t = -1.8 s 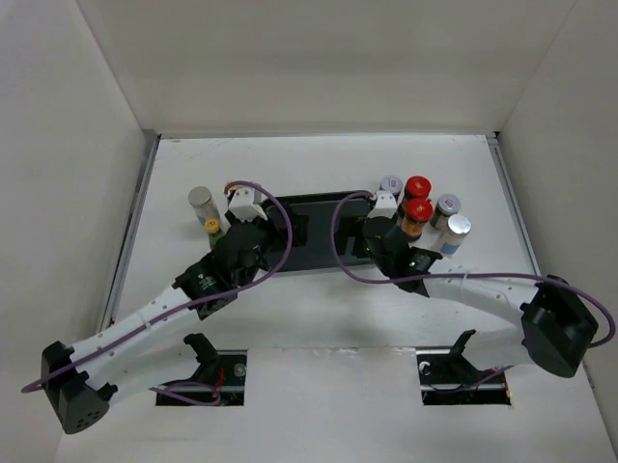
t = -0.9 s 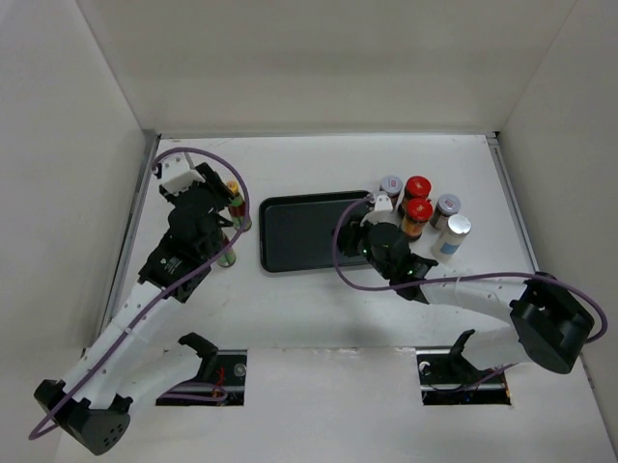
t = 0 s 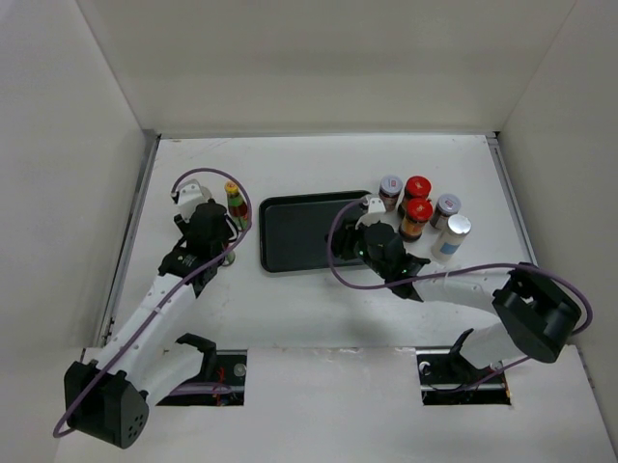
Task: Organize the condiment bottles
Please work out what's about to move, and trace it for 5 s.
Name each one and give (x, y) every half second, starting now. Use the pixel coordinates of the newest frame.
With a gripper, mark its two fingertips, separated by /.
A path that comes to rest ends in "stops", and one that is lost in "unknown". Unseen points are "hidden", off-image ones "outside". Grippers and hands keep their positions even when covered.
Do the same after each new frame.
yellow-capped sauce bottle: (220, 244) (237, 232) (253, 219) (271, 207) (273, 202) (273, 201) (273, 201) (273, 201) (273, 201) hidden hidden
yellow-capped sauce bottle: (238, 206) hidden hidden (238, 206) (238, 206) (238, 206) (238, 206) (237, 205) (251, 220) (269, 232) (276, 233)
robot's left gripper: (202, 229)/(218, 222) (206, 234)/(220, 229) (227, 213)/(242, 210) (260, 188)/(273, 187) (259, 176)/(289, 173) (232, 171)/(258, 165) (224, 190)/(246, 184) (223, 187)/(236, 183) (227, 200)/(241, 197) (267, 211)/(281, 212) (259, 208)/(290, 207)
robot's right gripper: (325, 236)/(332, 235) (323, 238)/(330, 237) (326, 235)/(333, 234) (330, 231)/(336, 231) (330, 230)/(337, 230) (331, 228)/(338, 228) (331, 228)/(338, 227) (331, 228)/(338, 227) (331, 228)/(338, 227) (336, 227)/(343, 227) (335, 227)/(344, 227)

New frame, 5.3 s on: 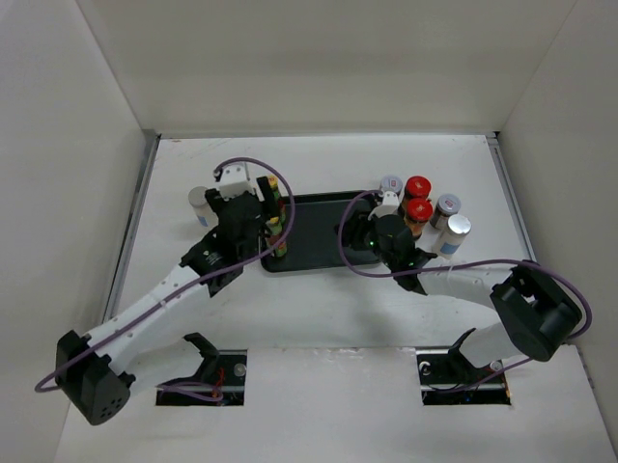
silver-lidded white shaker: (205, 209) hidden hidden hidden hidden hidden (308, 171) (326, 196) (329, 201) (329, 199) hidden
robot's left gripper: (234, 196)/(266, 189) (185, 208)/(215, 191) (183, 209)/(212, 193) (187, 200)/(213, 186) (190, 198)/(211, 188) (211, 124)/(240, 114) (302, 151)/(328, 152) (316, 174)/(339, 175) (321, 179)/(343, 181) (320, 179)/(342, 180) (316, 172)/(351, 175)
robot's right gripper: (335, 226)/(346, 226) (334, 226)/(347, 226) (333, 227)/(346, 228) (332, 229)/(345, 229) (331, 231)/(343, 231) (332, 230)/(343, 229) (358, 216)/(369, 219) stops

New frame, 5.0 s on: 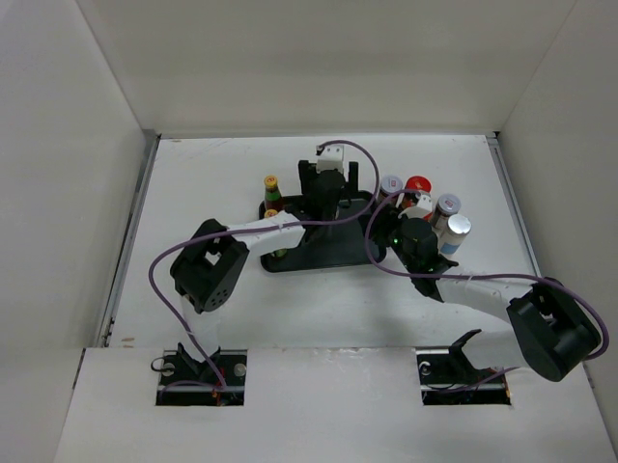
silver-lidded white shaker: (451, 237) (451, 237) (451, 237) (451, 237) (451, 237) (451, 237) (450, 236) (421, 212) (346, 174) (299, 173) (298, 187)
robot's left gripper: (316, 173)/(351, 175) (260, 135)/(272, 133) (210, 237)/(218, 231) (218, 253)/(226, 245) (218, 249)/(227, 240) stops
robot's right gripper: (360, 216)/(371, 219) (366, 216)/(366, 216) (362, 207)/(362, 207) (452, 206)/(477, 219) (447, 222)/(473, 234) (447, 215)/(471, 228) (450, 215)/(470, 226) (434, 188)/(458, 196) (333, 138)/(356, 140) (292, 146)/(313, 145) (286, 174)/(306, 170)

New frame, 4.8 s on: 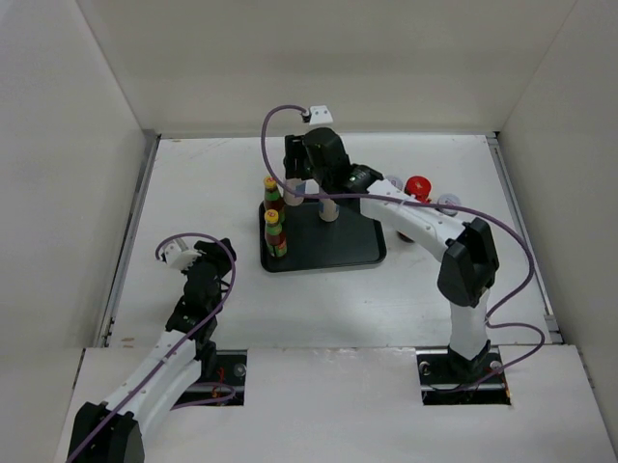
silver-lidded white shaker: (296, 181) (299, 198) stops
red-lidded sauce jar: (415, 220) (415, 220) (415, 220) hidden (415, 220) (416, 220) (380, 206) (361, 197) (357, 194) stops
robot's right gripper: (285, 160)/(306, 157) (289, 182)/(308, 178) (288, 183)/(314, 178) (389, 175)/(404, 177) (407, 207)/(435, 214) (410, 207)/(434, 213) (376, 192)/(401, 194) (349, 187)/(372, 187) (348, 182)/(371, 182) (369, 155)/(385, 157) (409, 175)/(437, 184)

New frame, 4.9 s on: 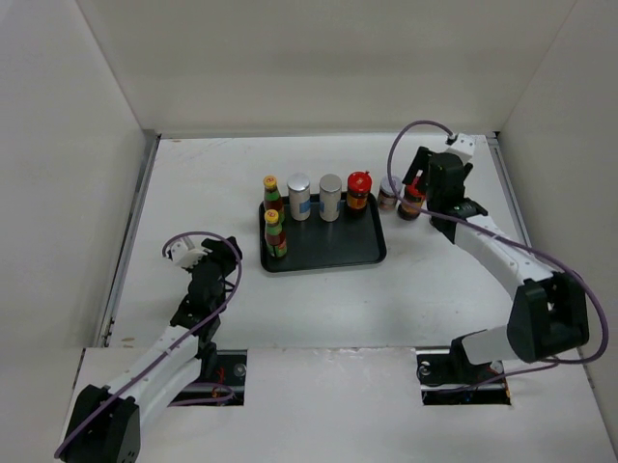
red-lidded sauce jar: (414, 198) (414, 198) (409, 200) (355, 221) (314, 232) (303, 231) stops
small white-lidded jar: (389, 193) (389, 193) (389, 193) (389, 193) (389, 193) (389, 193) (389, 193) (389, 193) (392, 201) (375, 218) (343, 234)
robot's right gripper: (413, 168)/(440, 178) (407, 184)/(432, 192) (409, 188)/(433, 195) (342, 206)/(367, 205) (299, 226)/(322, 220) (288, 223)/(313, 217) (352, 182)/(360, 182) (383, 182)/(407, 188) (381, 184)/(401, 189) (373, 205)/(396, 208) (324, 234)/(345, 230)

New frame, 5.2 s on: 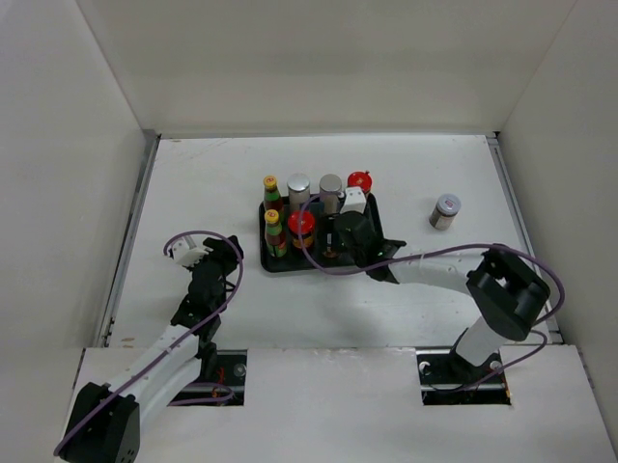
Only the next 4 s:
small white-lidded jar: (444, 211) (444, 211) (444, 211) (444, 211) (396, 209) (368, 234) stops
robot's left gripper: (220, 246)/(233, 236) (220, 246)/(233, 235) (222, 247)/(235, 237) (222, 247)/(235, 236) (220, 245)/(234, 235) (218, 247)/(233, 236) (222, 246)/(238, 234) (220, 227)/(223, 225) (204, 241)/(220, 229)
robot's right gripper: (318, 233)/(344, 229) (389, 188)/(396, 190) (441, 198)/(467, 212) (441, 198)/(460, 209) (392, 196)/(414, 201) (356, 225)/(378, 225) (355, 202)/(385, 203) (407, 214)/(407, 214) (418, 209)/(430, 220)

